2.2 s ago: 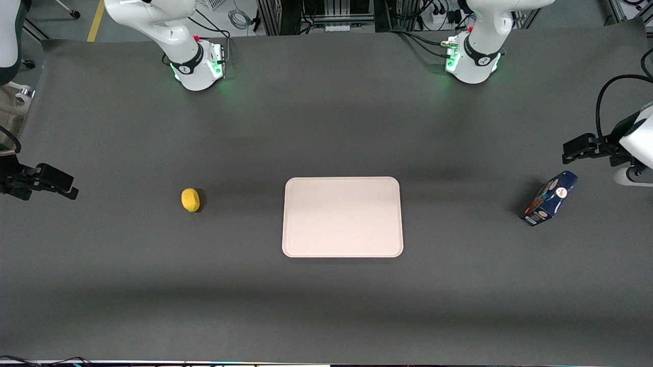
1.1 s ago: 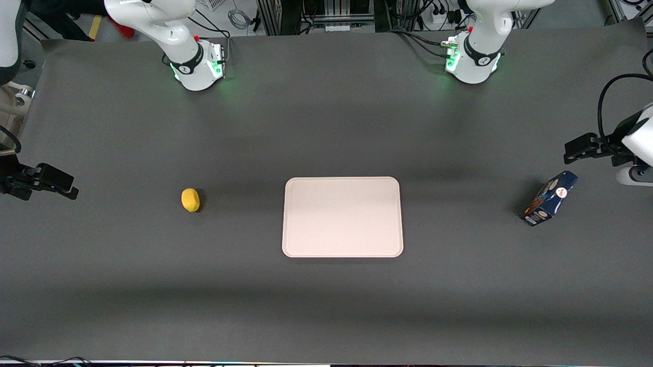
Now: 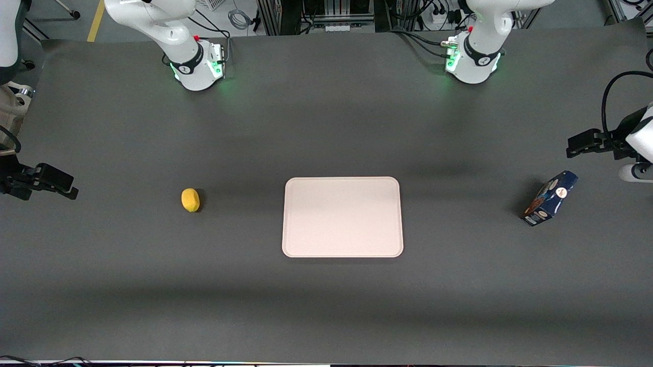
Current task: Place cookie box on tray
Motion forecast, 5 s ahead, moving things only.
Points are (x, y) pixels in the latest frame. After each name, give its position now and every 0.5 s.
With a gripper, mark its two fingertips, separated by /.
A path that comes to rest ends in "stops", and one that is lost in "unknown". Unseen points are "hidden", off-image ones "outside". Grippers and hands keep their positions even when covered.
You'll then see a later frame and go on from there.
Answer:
right gripper: (567, 155)/(569, 142) (566, 150)/(568, 137) (573, 145)/(573, 132) (581, 149)/(580, 137) (582, 162)/(579, 150) (571, 176)/(560, 164) (564, 185)/(546, 169) (560, 193)/(540, 177) (558, 198)/(536, 181) (556, 200)/(535, 185) (553, 199)/(539, 189)

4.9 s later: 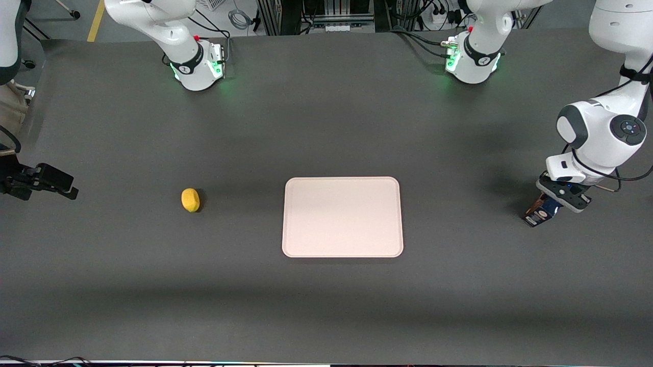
blue cookie box: (551, 199) (553, 201) (575, 210) (602, 203) (577, 192) (488, 180) (424, 175) (396, 184) (387, 195) (382, 202) (382, 205)
right gripper: (553, 199)/(539, 189) (555, 201)/(541, 191) (586, 202)/(573, 191) (619, 192)/(608, 181) (589, 185)/(582, 172) (492, 179)/(482, 168) (426, 174)/(411, 167) (401, 182)/(385, 179) (394, 193)/(377, 191) (391, 199)/(373, 198) (397, 201)/(367, 201)

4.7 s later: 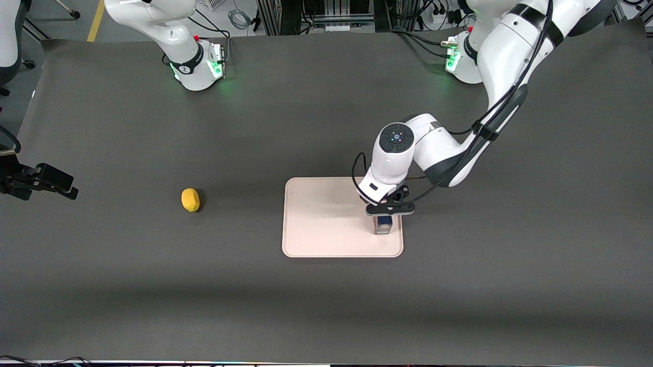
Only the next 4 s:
right gripper: (391, 201)/(372, 201) (401, 201)/(362, 201) (402, 198)/(362, 198) (432, 177)/(396, 173) (488, 178)/(475, 168) (523, 167)/(520, 153) (529, 154)/(527, 140) (530, 151)/(528, 137) (533, 148)/(531, 134)

